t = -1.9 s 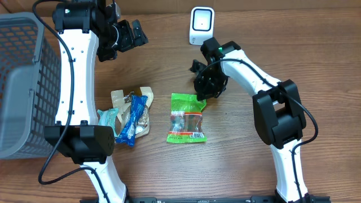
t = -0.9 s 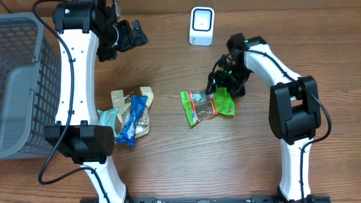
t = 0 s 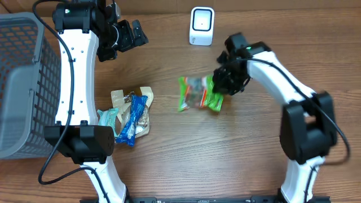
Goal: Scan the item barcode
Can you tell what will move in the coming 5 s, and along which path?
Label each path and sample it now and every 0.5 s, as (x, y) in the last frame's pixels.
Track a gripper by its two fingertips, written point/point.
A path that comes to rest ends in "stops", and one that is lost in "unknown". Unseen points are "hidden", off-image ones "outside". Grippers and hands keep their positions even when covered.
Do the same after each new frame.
green snack bag: (201, 94) (231, 61) (222, 7) (218, 6) (213, 4) (210, 3) (206, 2) (206, 5) (191, 41) (306, 56) (288, 88)
robot's right gripper: (214, 93)/(214, 93) (238, 64)/(238, 64) (229, 13)/(230, 13) (222, 4)/(222, 4) outside outside outside (216, 2)/(216, 2) (203, 34)/(203, 34) (325, 66)/(325, 66) (301, 99)/(301, 99)

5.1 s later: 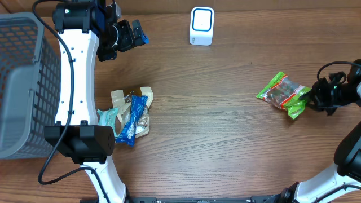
long blue cookie packet: (132, 120) (132, 120) (132, 120) (139, 120) (147, 121) (155, 121) (188, 108) (195, 105) (195, 105) (194, 105) (192, 100)
beige and brown pouch: (133, 112) (133, 112) (133, 112) (135, 113) (138, 114) (140, 114) (143, 116) stops
robot's left gripper: (119, 54)/(145, 41) (119, 54)/(145, 41) (119, 54)/(145, 41) (119, 54)/(145, 41) (77, 50)/(103, 33) (67, 52)/(94, 35) stops
robot's right gripper: (299, 99)/(302, 102) (271, 56)/(285, 66) (172, 78)/(187, 82) (133, 103)/(149, 102) (131, 111)/(144, 110) (160, 113)/(161, 113) (192, 97)/(208, 104) (212, 69)/(224, 72) (197, 82)/(212, 79) (205, 93)/(211, 92) (219, 110)/(222, 111)

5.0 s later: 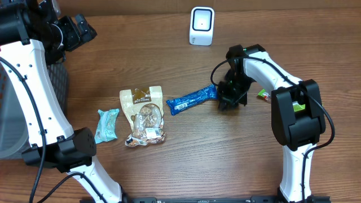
long blue cookie packet: (192, 100) (191, 101) (190, 102) (187, 103) (186, 104) (188, 107) (211, 67) (216, 33) (210, 3) hidden (205, 3)
robot's right gripper: (219, 110)/(222, 111) (214, 86)/(233, 89) (197, 90)/(210, 94) (199, 95)/(211, 100) (197, 93)/(204, 96) (207, 98)/(209, 98) (235, 62)/(236, 63) (237, 35)/(239, 35) outside outside (215, 5)/(217, 4)

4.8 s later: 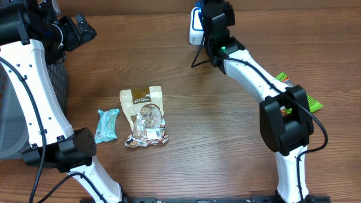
long blue cookie packet: (205, 3) (203, 3) (202, 2) (205, 5) (203, 9) (198, 14) (203, 13) (240, 22) (281, 55) (296, 77) (298, 78)
robot's right gripper: (217, 3)/(219, 3) (214, 5)/(216, 4) outside (213, 4)/(215, 4) (210, 16)/(212, 15) (203, 20)/(204, 19) (206, 14)/(208, 13) (242, 18)/(245, 18) (312, 63)/(314, 65) (307, 75)/(319, 88) (249, 68)/(263, 76)

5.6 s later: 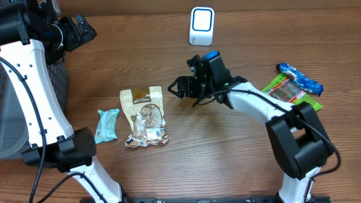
beige and brown pouch: (143, 116) (143, 116) (134, 119) (130, 121) (130, 121) (130, 121) (134, 116) (134, 116) (135, 116) (138, 114) (140, 112)
robot's right gripper: (169, 89)/(183, 90) (159, 104)/(171, 106) (151, 117)/(155, 117) (165, 111)/(165, 111) (140, 97)/(153, 93) (123, 128)/(135, 119) (154, 115)/(167, 109) (139, 101)/(155, 93) (120, 123)/(133, 113) (144, 122)/(158, 114) (126, 91)/(141, 82)

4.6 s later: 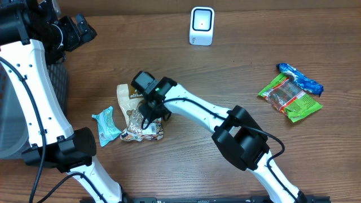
beige and brown pouch: (139, 112) (140, 112) (140, 111) (141, 110) (141, 110) (150, 108) (178, 107) (190, 107) (190, 107) (190, 107) (192, 116)
robot's right gripper: (148, 117)/(162, 109) (120, 94)/(134, 85) (126, 119)/(139, 110) (161, 110)/(174, 106) (124, 96)/(139, 89) (118, 124)/(131, 115) (155, 123)/(168, 115) (161, 95)/(178, 88) (181, 76)/(196, 64) (178, 96)/(185, 80) (191, 97)/(195, 91)

